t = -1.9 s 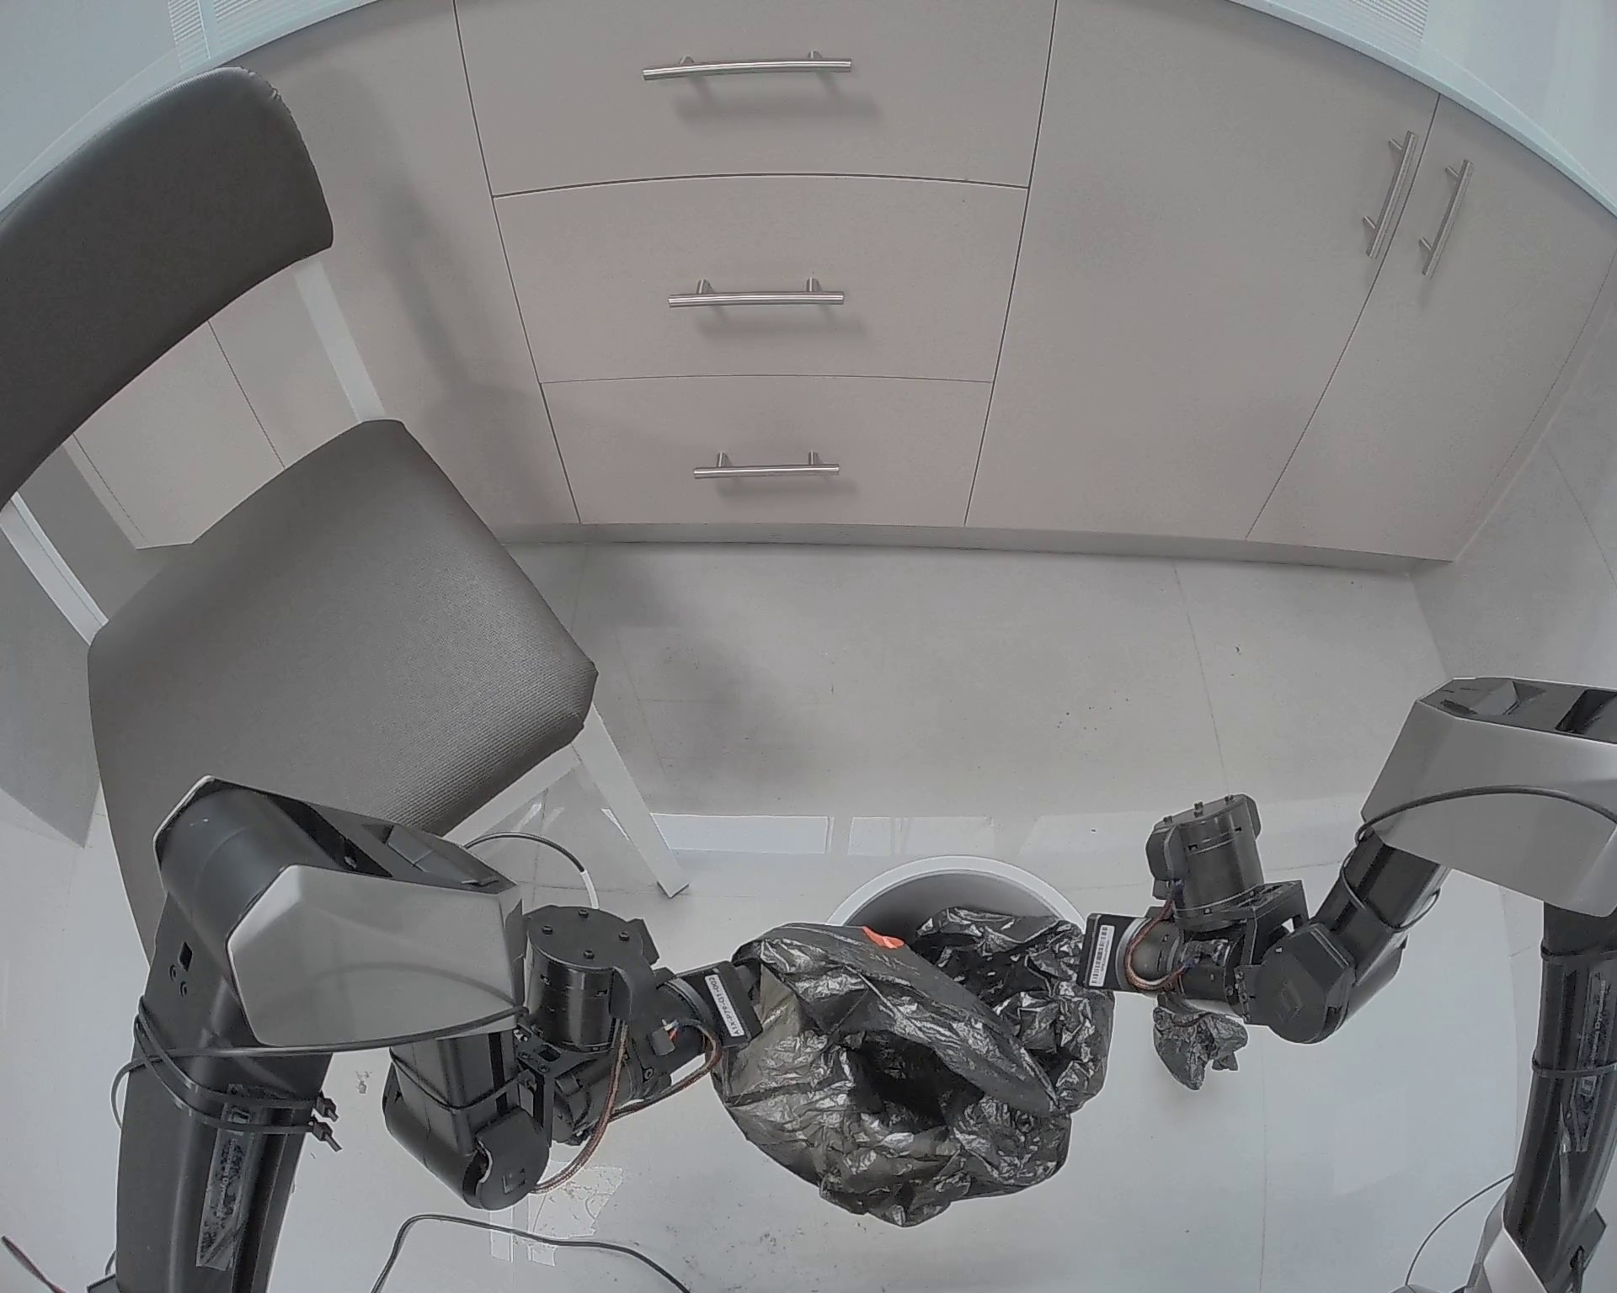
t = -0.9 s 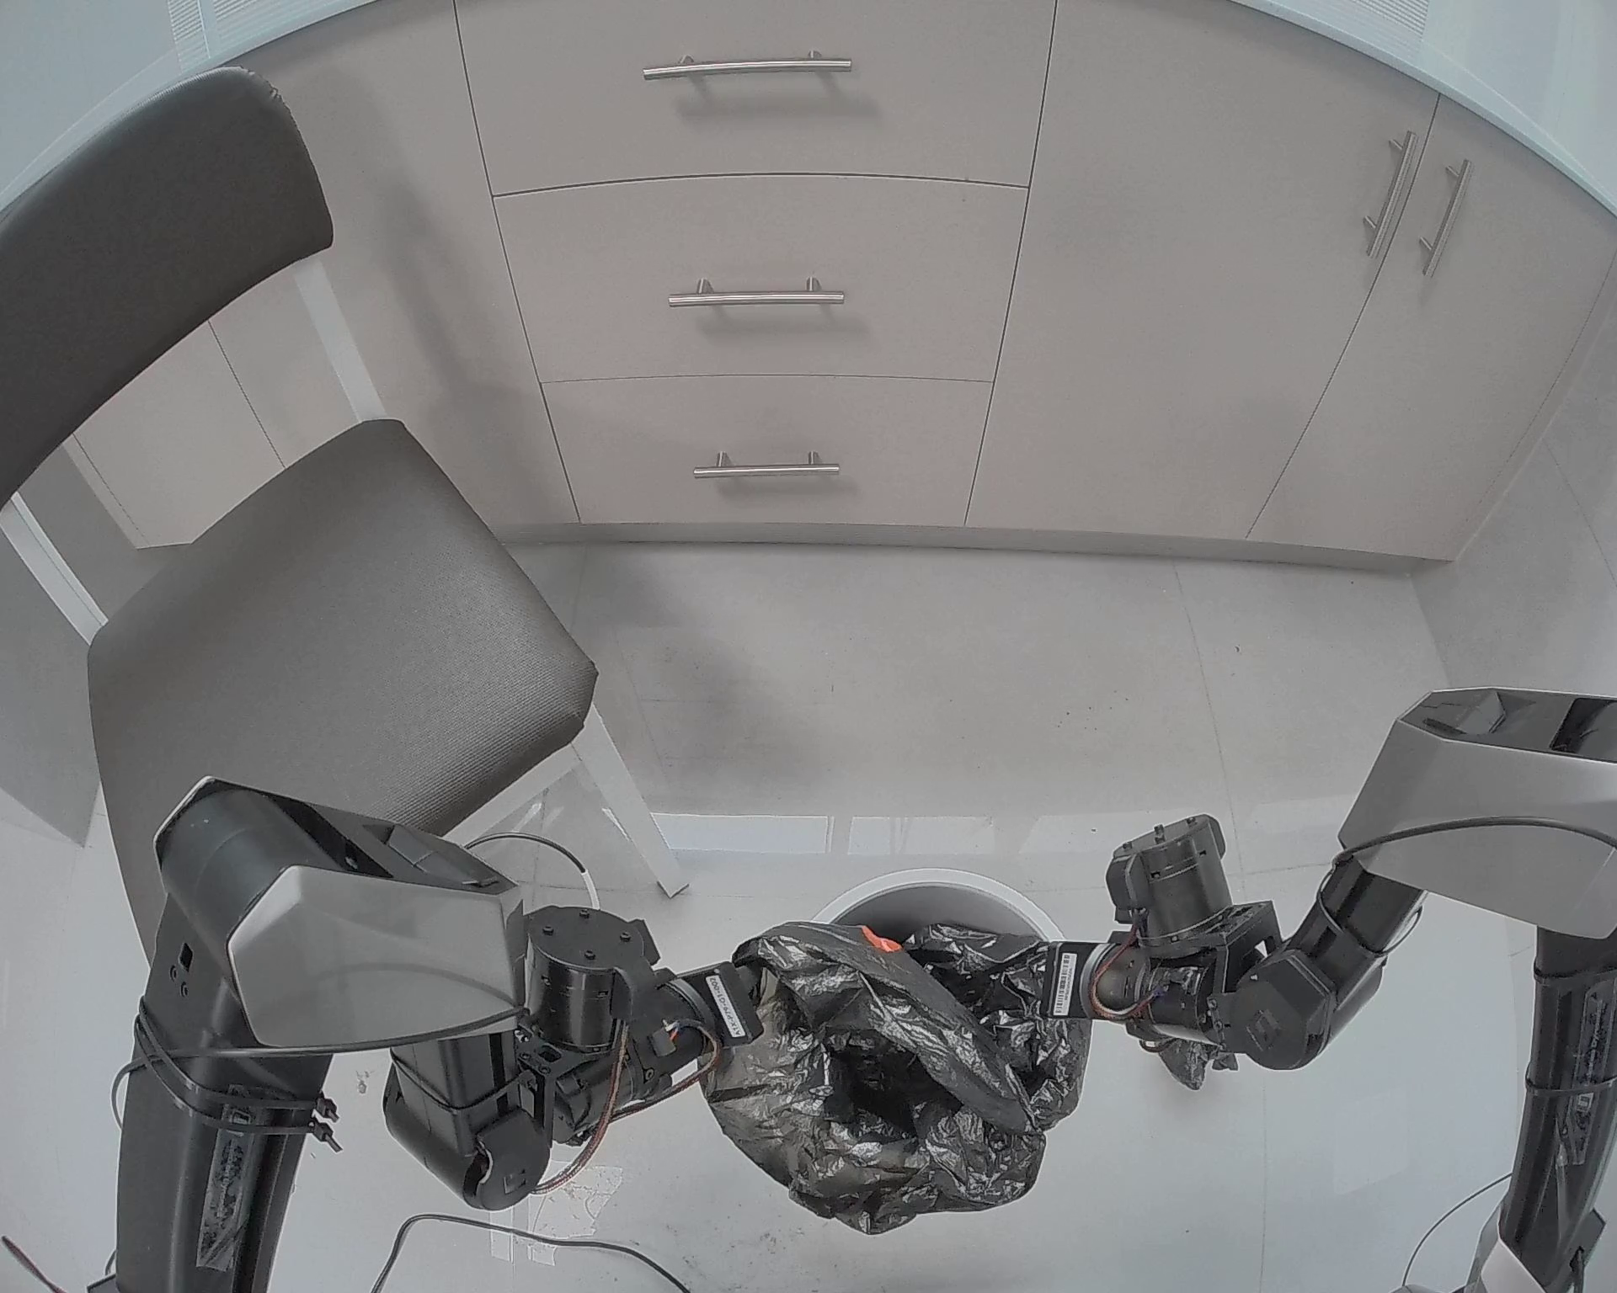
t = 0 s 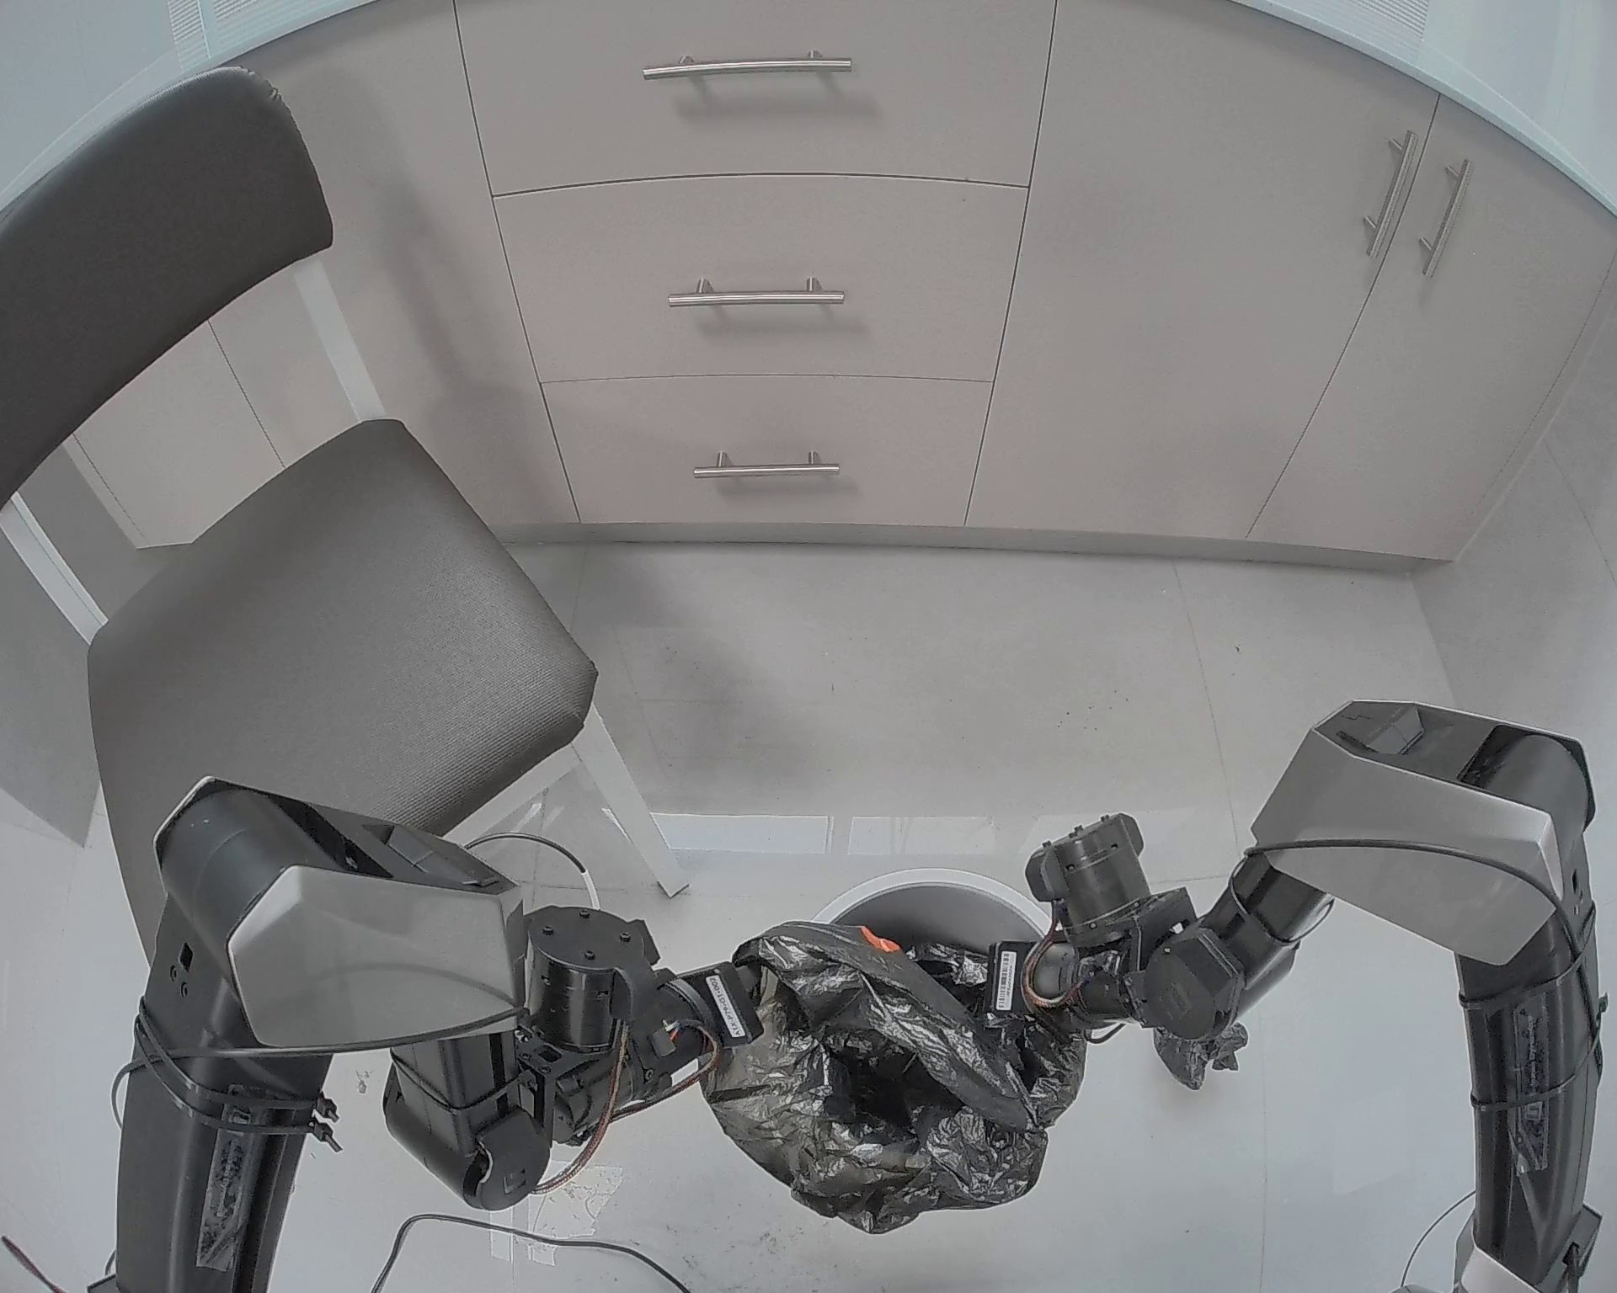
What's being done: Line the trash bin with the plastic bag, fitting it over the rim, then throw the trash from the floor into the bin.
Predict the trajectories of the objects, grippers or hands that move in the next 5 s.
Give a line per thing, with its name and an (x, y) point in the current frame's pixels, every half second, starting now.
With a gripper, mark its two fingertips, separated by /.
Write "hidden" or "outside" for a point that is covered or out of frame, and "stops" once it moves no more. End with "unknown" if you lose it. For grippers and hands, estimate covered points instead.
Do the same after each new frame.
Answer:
black plastic bag: (894, 1071) (894, 1071) (895, 1071) (897, 1070) (897, 1069) (897, 1070) (897, 1071) (904, 1067) (916, 1057) (936, 1037) (950, 1021)
robot's left gripper: (752, 974)/(756, 973) (752, 975)/(757, 973) (752, 974)/(757, 972) (757, 972)/(761, 971) (760, 973)/(764, 971) (760, 973)/(764, 972) (760, 973)/(764, 971) (760, 968)/(764, 967) (768, 933)/(773, 931) (770, 935)/(776, 935) (822, 916)/(828, 916)
robot's right gripper: (1010, 972)/(1015, 972) (973, 949)/(978, 949) (976, 908)/(981, 909) (1036, 1042)/(1069, 1035) (972, 1162)/(1099, 1111) (977, 1106)/(1100, 1066) (1011, 1077)/(1057, 1064) (1048, 1046)/(1053, 1045) (1076, 966)/(1081, 964) (1090, 902)/(1095, 901) (1076, 880)/(1081, 879)

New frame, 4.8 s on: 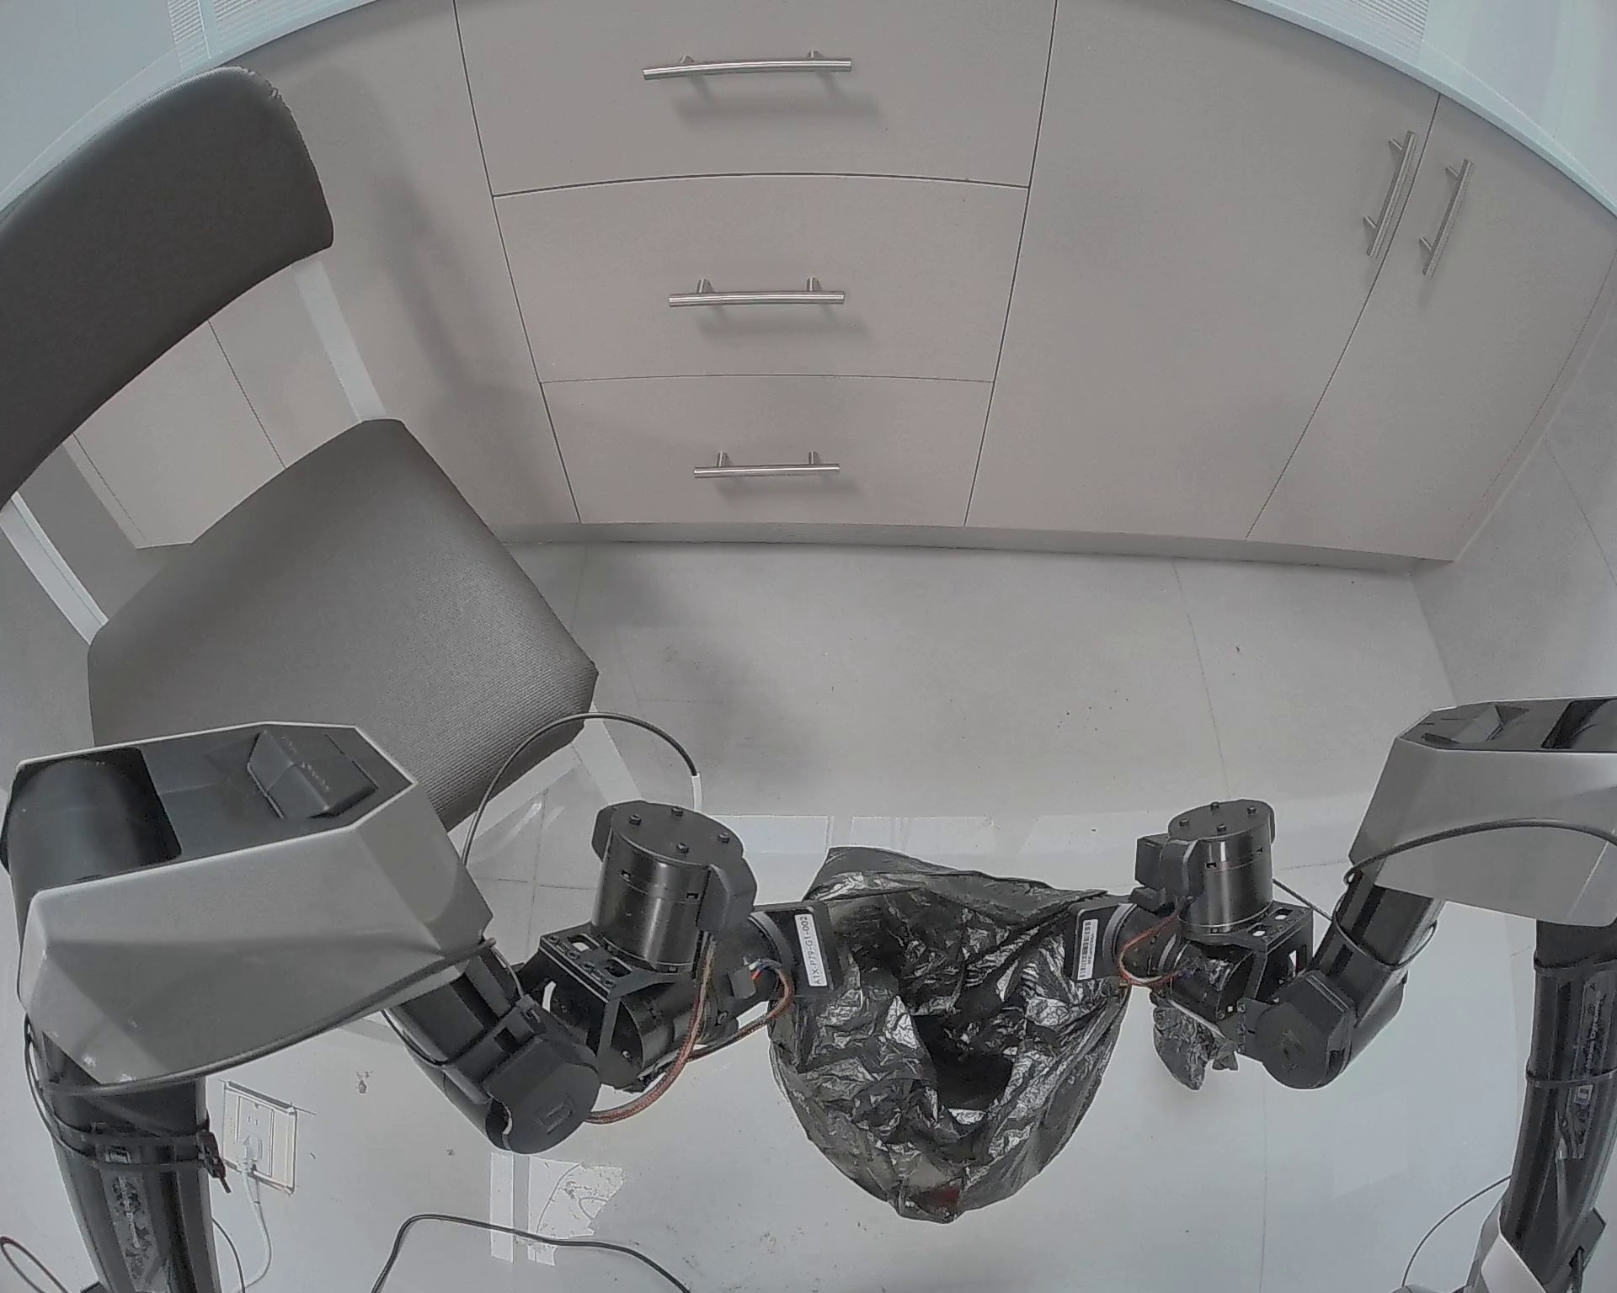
robot's left gripper: (815, 917)/(821, 916) (820, 924)/(825, 924) (808, 931)/(814, 930) (746, 941)/(871, 935) (735, 950)/(860, 951) (722, 950)/(846, 958) (715, 923)/(839, 926) stops
robot's right gripper: (1082, 892)/(1087, 891) (1076, 885)/(1080, 885) (1074, 868)/(1079, 867) (1019, 876)/(1124, 863) (998, 882)/(1104, 864) (1000, 885)/(1104, 869) (1027, 841)/(1128, 834) (1044, 831)/(1143, 827) (1017, 932)/(1122, 912) (1056, 959)/(1159, 946) (1097, 928)/(1196, 923)

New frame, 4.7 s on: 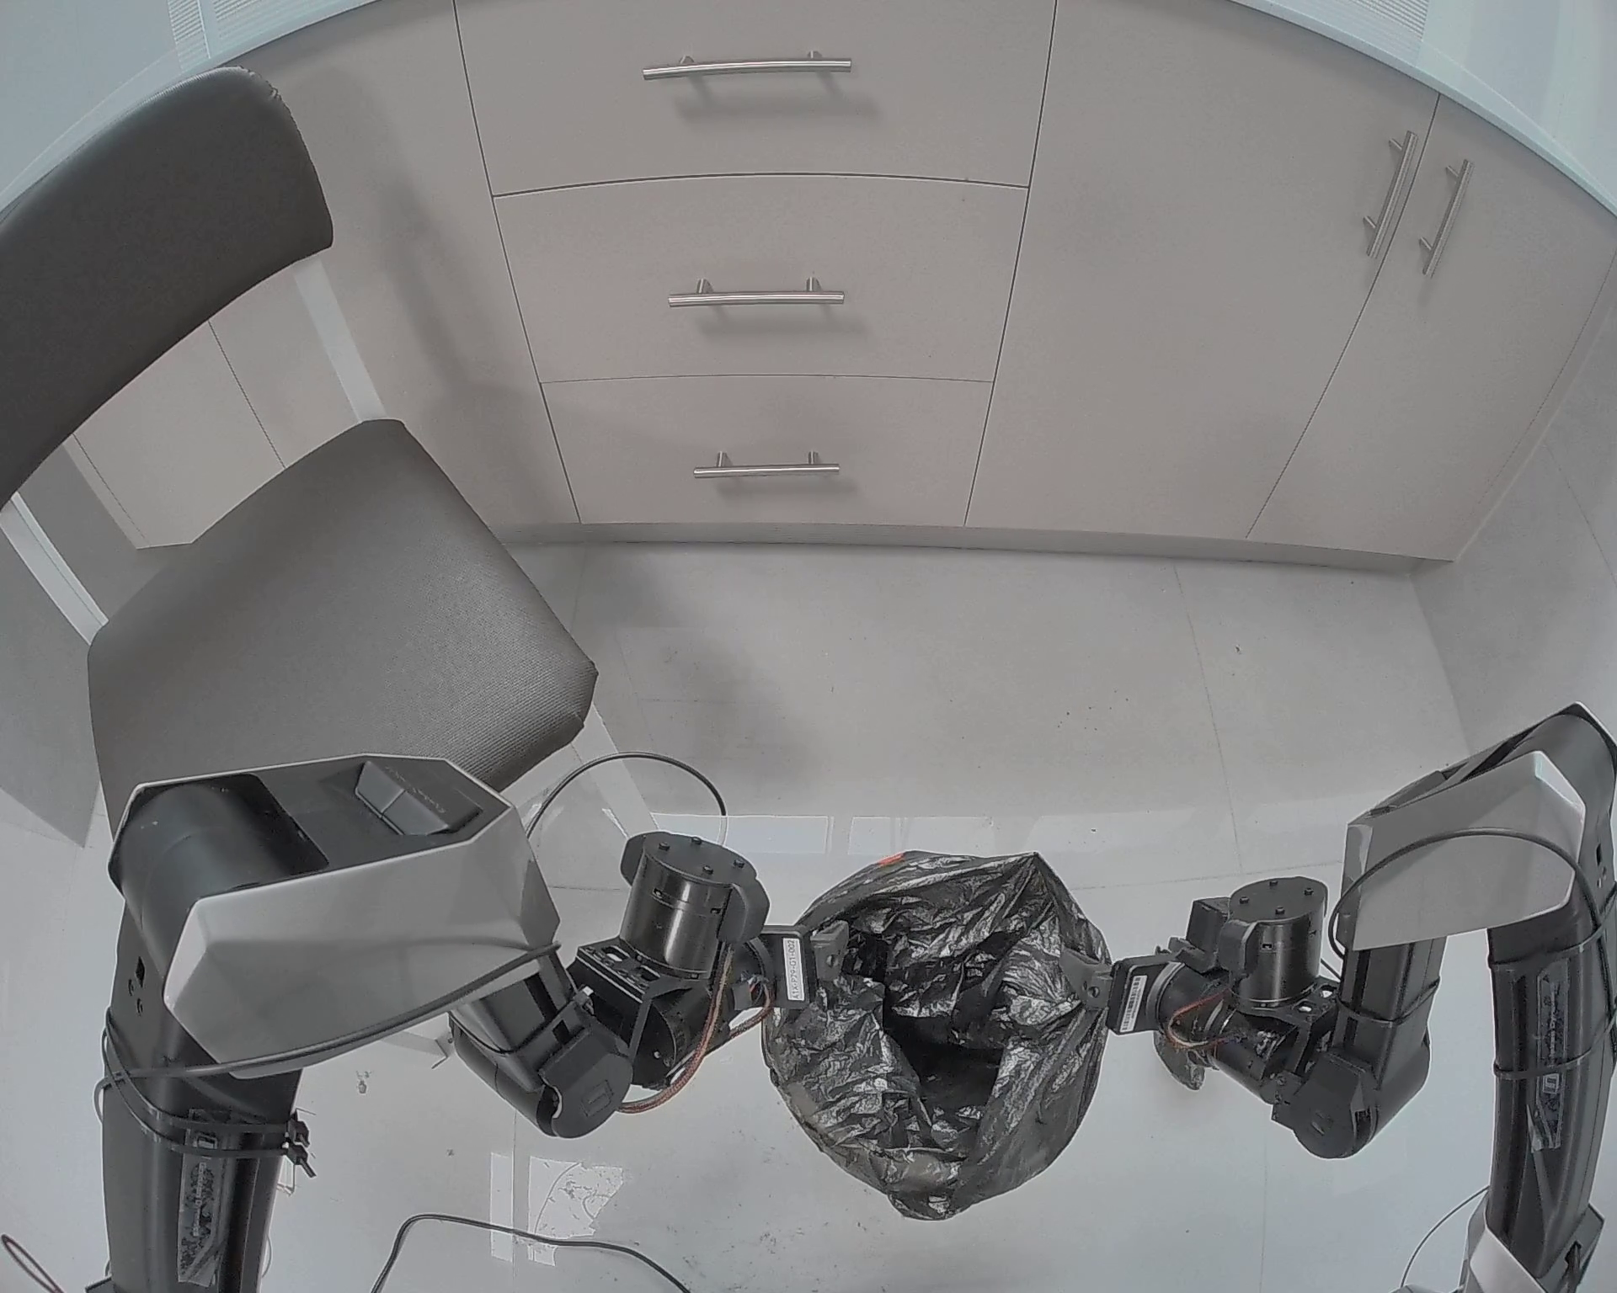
black plastic bag: (937, 1025) (946, 1019) (949, 1014) (952, 1012) (953, 1011) (955, 1010) (955, 1010) (954, 1010) (954, 1006) (961, 991) (966, 982)
round trash bin with white rim: (937, 1008) (940, 1008) (942, 1006) (942, 1005) (942, 1005) (942, 1005) (942, 1005) (942, 1005) (944, 1003) (951, 991) (959, 983)
robot's right gripper: (1070, 950)/(1172, 940) (1107, 918)/(1205, 916) (1108, 921)/(1203, 919) (1105, 935)/(1198, 929) (1120, 975)/(1212, 961) (1130, 964)/(1222, 948) (1088, 929)/(1188, 895) (990, 941)/(1093, 897) (981, 897)/(1084, 861) (988, 858)/(1091, 825) (992, 830)/(1097, 800)

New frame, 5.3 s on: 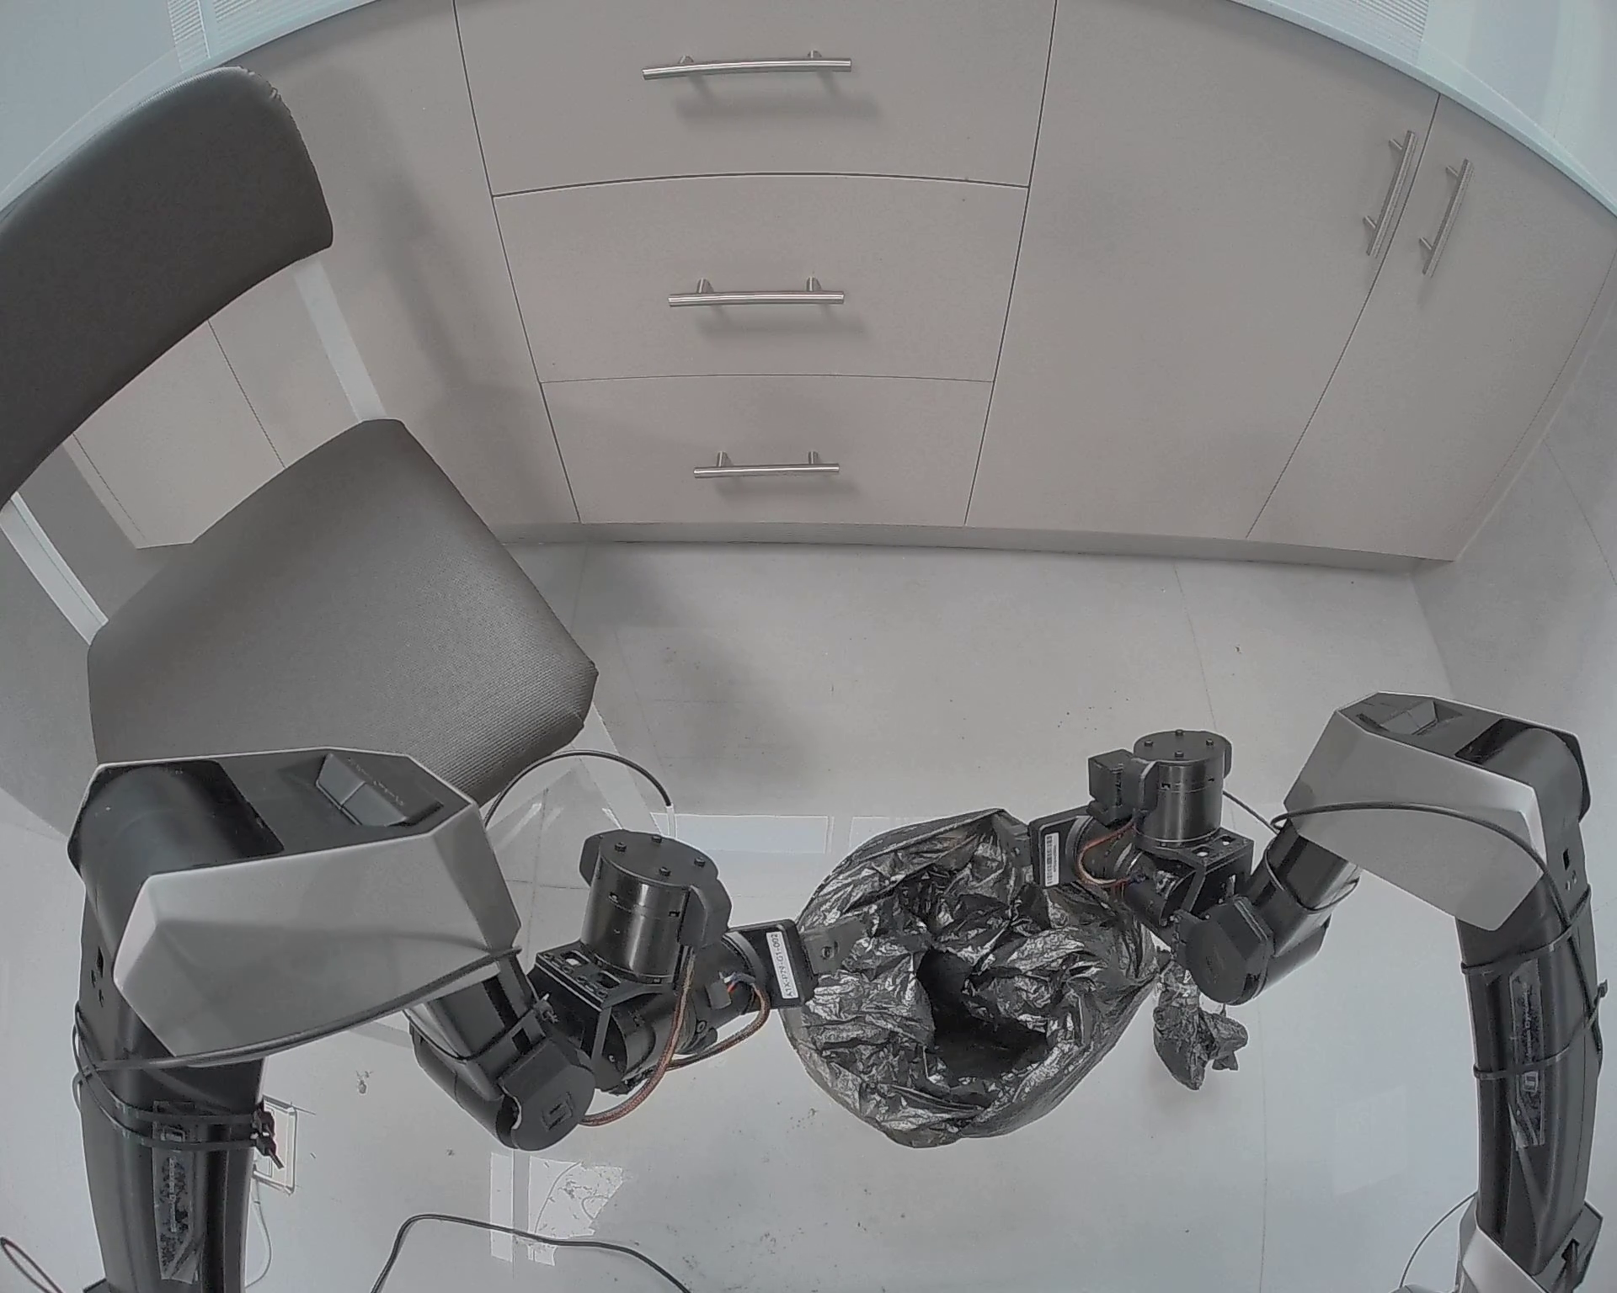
black plastic bag: (968, 977) (966, 967) (959, 955) (951, 950) (929, 964) stops
round trash bin with white rim: (960, 980) (959, 970) (952, 958) (943, 952) (924, 967) stops
robot's right gripper: (1002, 807)/(1105, 781) (1007, 796)/(1107, 774) (1035, 794)/(1131, 777) (1059, 809)/(1152, 793) (1073, 850)/(1164, 832) (1088, 858)/(1183, 838) (1102, 950)/(1201, 923) (1074, 1004)/(1169, 977) (1086, 1039)/(1181, 1008) (1065, 1027)/(1167, 987) (1013, 999)/(1115, 965)

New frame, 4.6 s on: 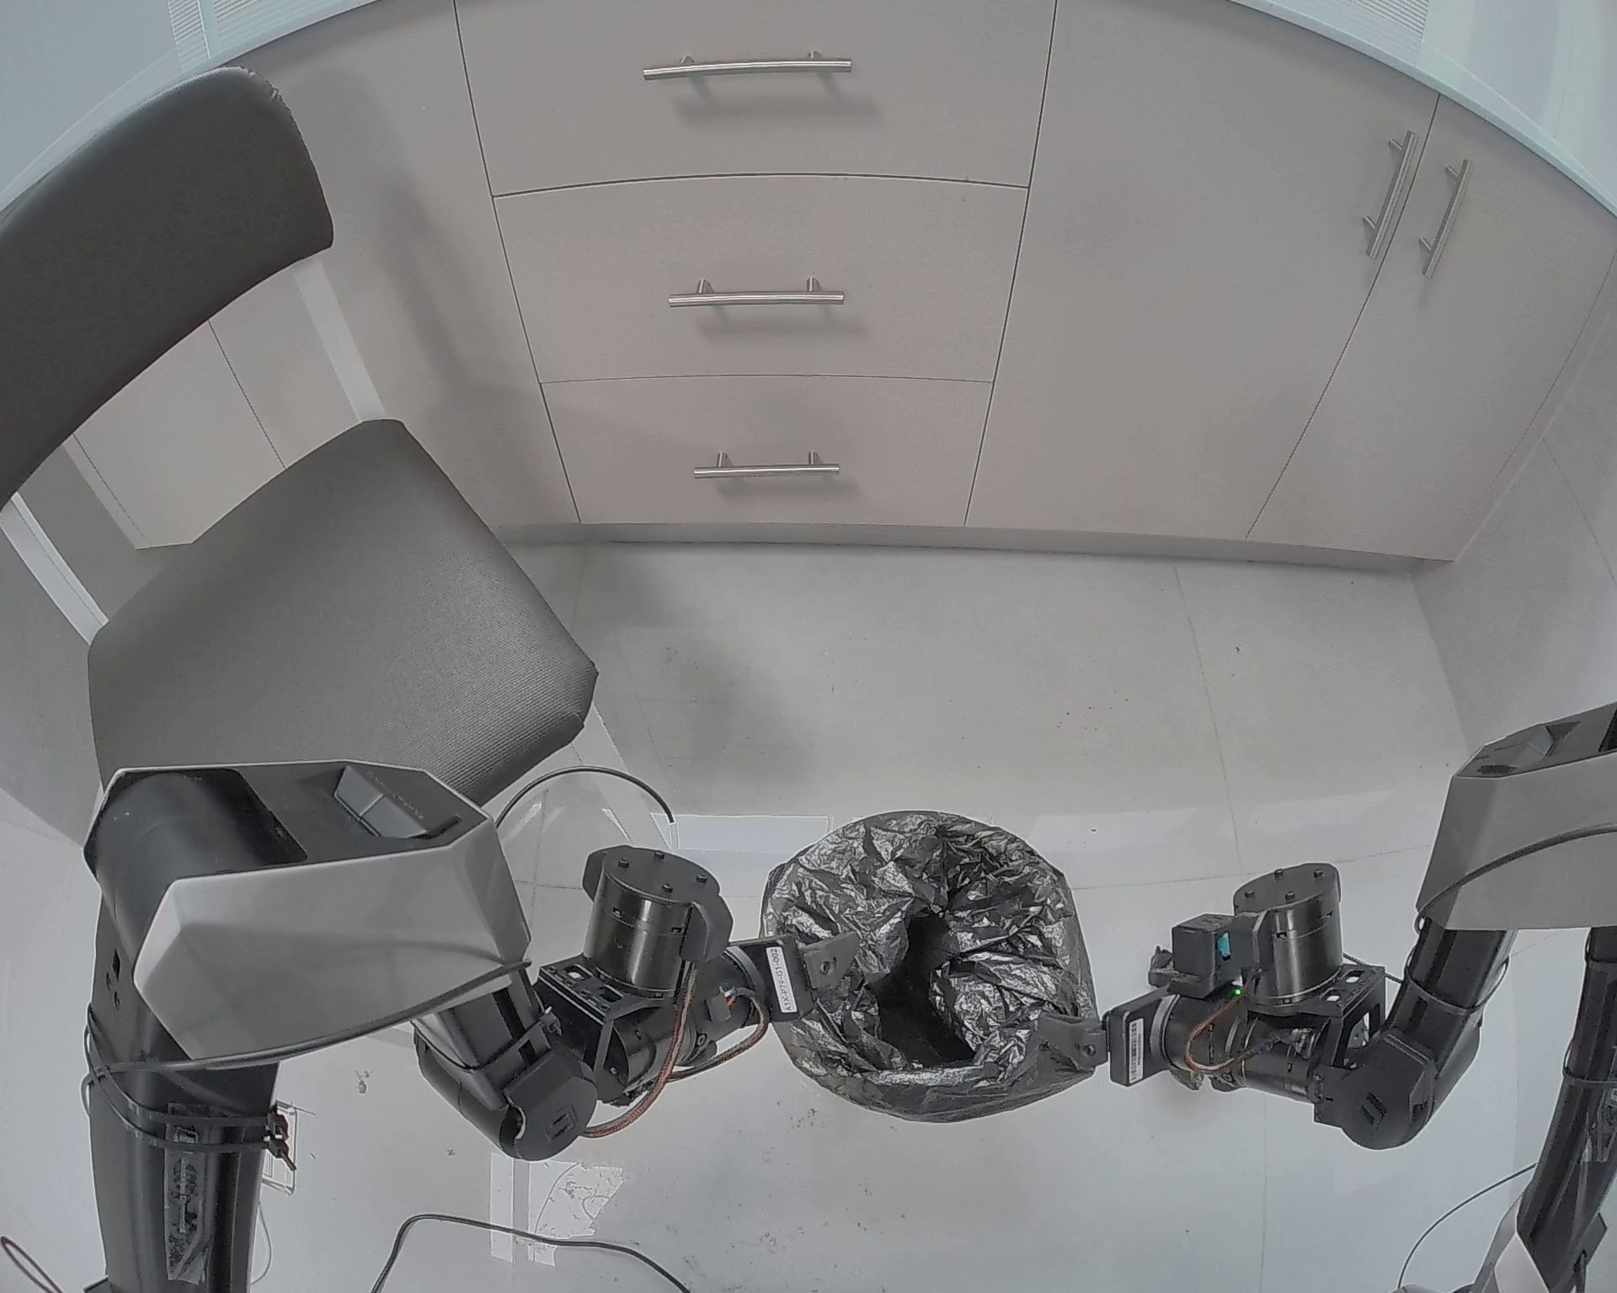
robot's left gripper: (735, 960)/(850, 945) (734, 959)/(849, 944) (733, 960)/(849, 945) (734, 960)/(850, 946) (734, 961)/(849, 946) (734, 957)/(850, 943) (757, 907)/(889, 928) (747, 853)/(881, 898) (679, 863)/(816, 897) (574, 863)/(706, 882) (567, 866)/(699, 885)
robot's right gripper: (1047, 1014)/(1151, 973) (1011, 1005)/(1113, 971) (1029, 1047)/(1130, 1010) (1043, 1099)/(1143, 1056) (1045, 1116)/(1144, 1073) (1064, 1131)/(1165, 1088) (1070, 951)/(1170, 942) (1086, 895)/(1181, 899) (960, 854)/(1062, 855) (804, 854)/(913, 850) (774, 910)/(879, 901)

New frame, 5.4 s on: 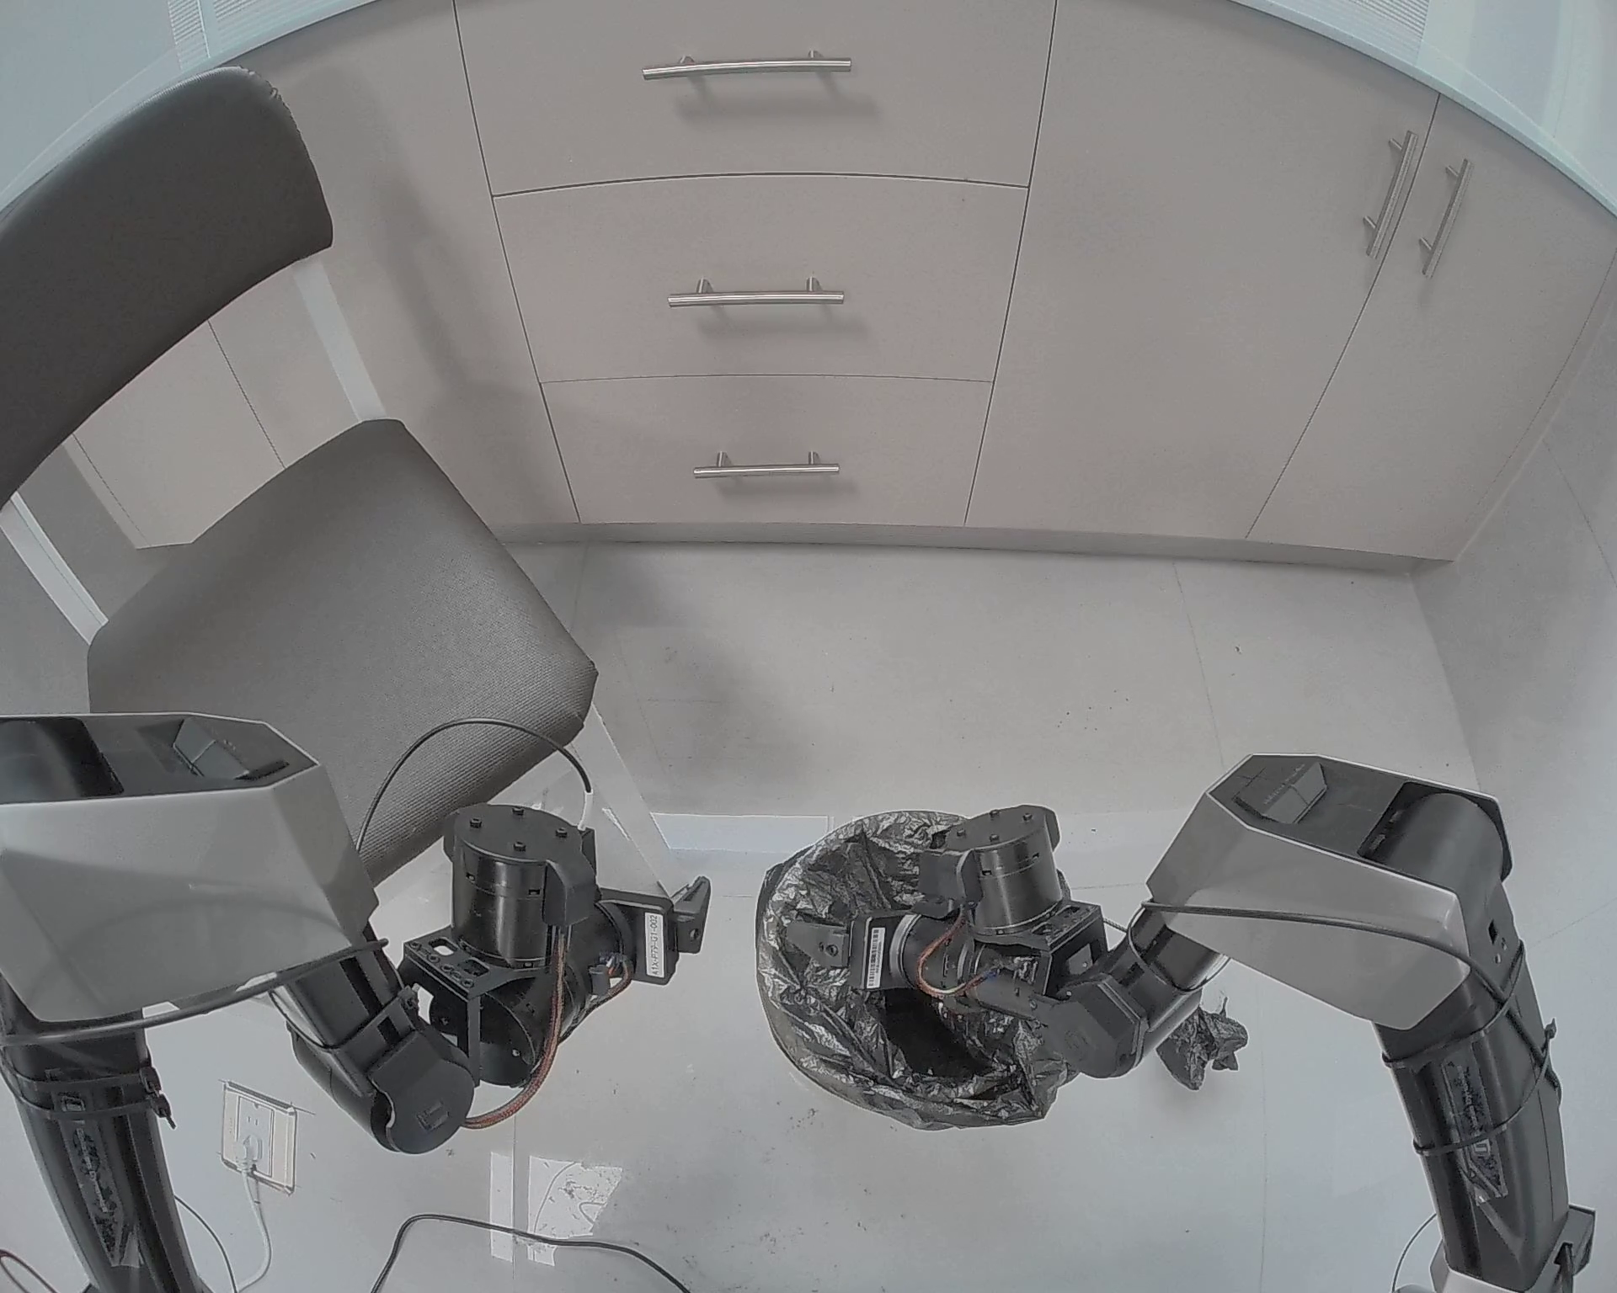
robot's left gripper: (569, 870)/(701, 890) (569, 875)/(701, 896) (570, 877)/(702, 897) (574, 880)/(707, 901) (571, 884)/(703, 905) (572, 885)/(704, 905) (572, 885)/(705, 905) (573, 887)/(705, 907) (571, 892)/(703, 908) (556, 875)/(691, 888) (445, 736)/(597, 749)
robot's right gripper: (793, 924)/(894, 916) (806, 936)/(906, 930) (836, 900)/(938, 896) (891, 905)/(988, 906) (879, 924)/(979, 920) (821, 939)/(923, 927) (750, 956)/(858, 934) (766, 971)/(868, 953) (776, 987)/(877, 971) (791, 918)/(902, 903) (1001, 761)/(1114, 756)

